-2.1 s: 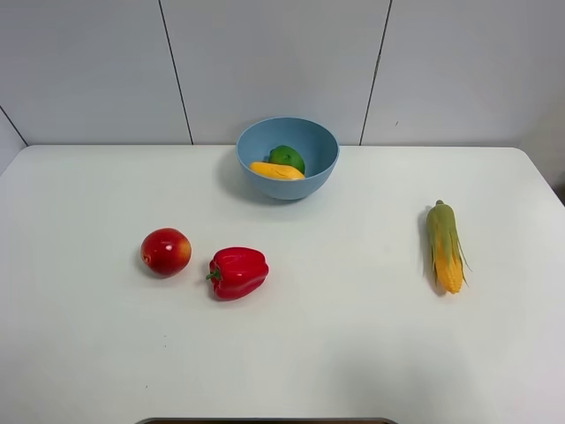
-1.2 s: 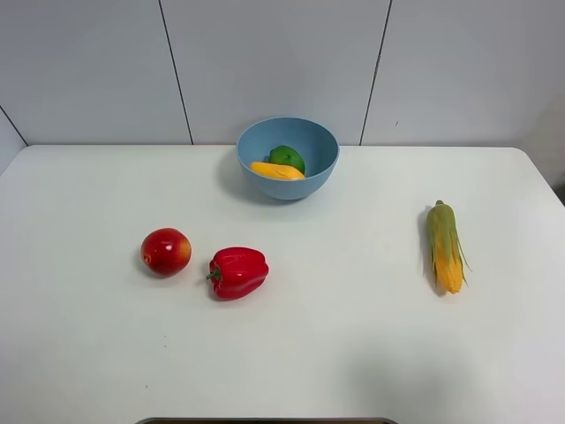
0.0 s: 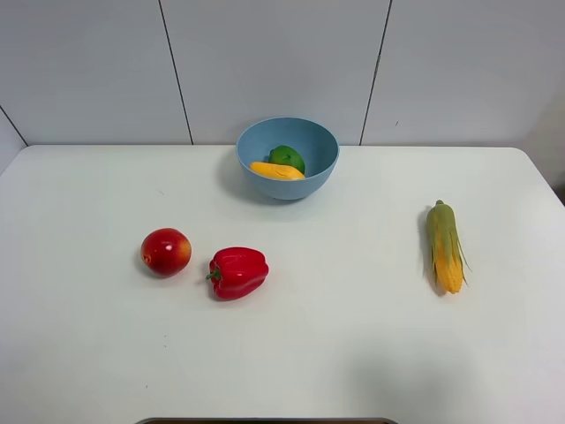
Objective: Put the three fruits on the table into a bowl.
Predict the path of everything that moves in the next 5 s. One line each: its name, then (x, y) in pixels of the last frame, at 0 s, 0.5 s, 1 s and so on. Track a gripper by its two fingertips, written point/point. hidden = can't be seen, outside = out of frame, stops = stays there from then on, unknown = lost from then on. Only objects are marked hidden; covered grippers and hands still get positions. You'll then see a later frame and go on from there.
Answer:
black robot gripper: outside outside outside outside outside (91, 184)/(23, 173) (144, 200)/(72, 189) (168, 226)/(99, 216) (180, 248)/(115, 239) (188, 254)/(126, 245) (194, 260)/(134, 251)

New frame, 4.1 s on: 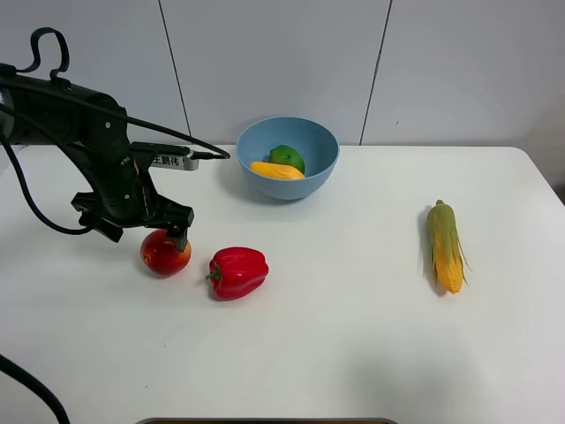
red pomegranate: (166, 252) (166, 252) (166, 252) (166, 252) (166, 252) (166, 251) (166, 250) (166, 248) (154, 195) (151, 143) (189, 109)
black robot gripper: (182, 251)/(117, 242) (189, 255)/(127, 246) (195, 261)/(135, 252) (198, 269)/(140, 261) (196, 274)/(141, 265) (192, 272)/(146, 264) (192, 272)/(147, 264) (192, 270)/(146, 262) (185, 216)/(134, 209) (187, 166)/(131, 159) (222, 133)/(171, 130)

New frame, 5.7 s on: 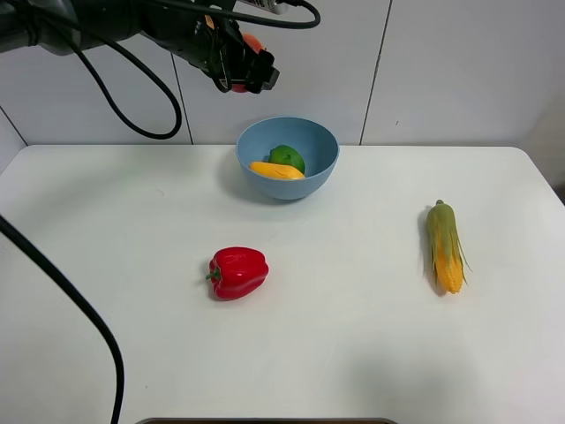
red pomegranate: (241, 63) (266, 99) (272, 125) (275, 140) (274, 142) (271, 142) (267, 142) (261, 140) stops
black robot gripper: (270, 89)/(224, 90) (290, 121)/(252, 122) (294, 144)/(257, 143) (297, 159)/(260, 155) (297, 163)/(258, 155) (297, 160)/(253, 147) (294, 141)/(249, 128) (278, 82)/(229, 71) (249, 26)/(190, 14) outside outside

